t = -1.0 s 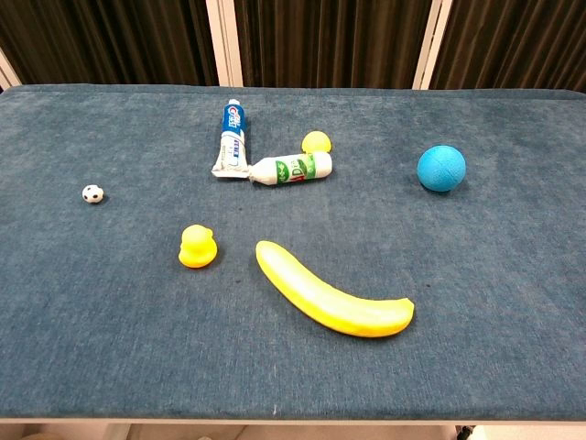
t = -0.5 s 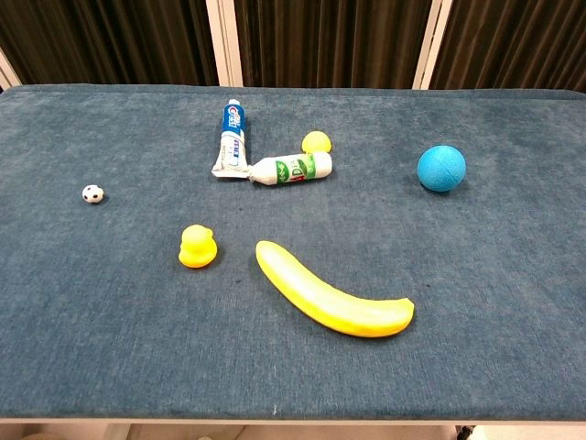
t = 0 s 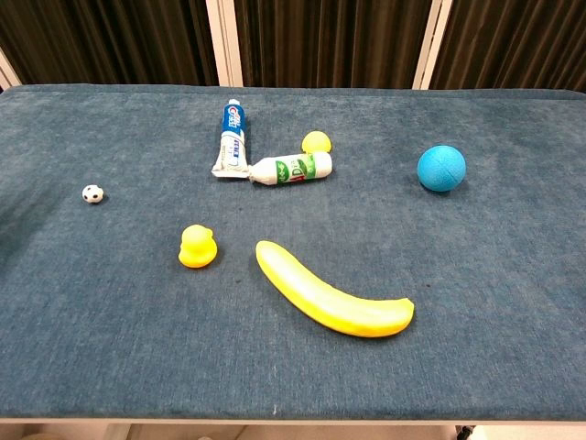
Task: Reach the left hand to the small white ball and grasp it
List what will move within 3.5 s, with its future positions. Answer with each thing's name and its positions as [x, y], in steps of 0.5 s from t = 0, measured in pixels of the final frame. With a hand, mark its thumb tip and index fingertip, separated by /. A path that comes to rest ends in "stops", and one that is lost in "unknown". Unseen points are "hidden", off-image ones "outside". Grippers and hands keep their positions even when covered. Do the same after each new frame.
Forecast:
small white soccer ball: [92, 193] [92, 193] [92, 193] [92, 193] [92, 193] [93, 194] [88, 194] [85, 175]
left robot hand: outside [29, 207]/[58, 149] [64, 209]/[85, 170] [87, 211]/[103, 179] [87, 211]/[100, 185] [92, 206]/[99, 187] [89, 203]/[93, 186] [85, 185]/[92, 167]

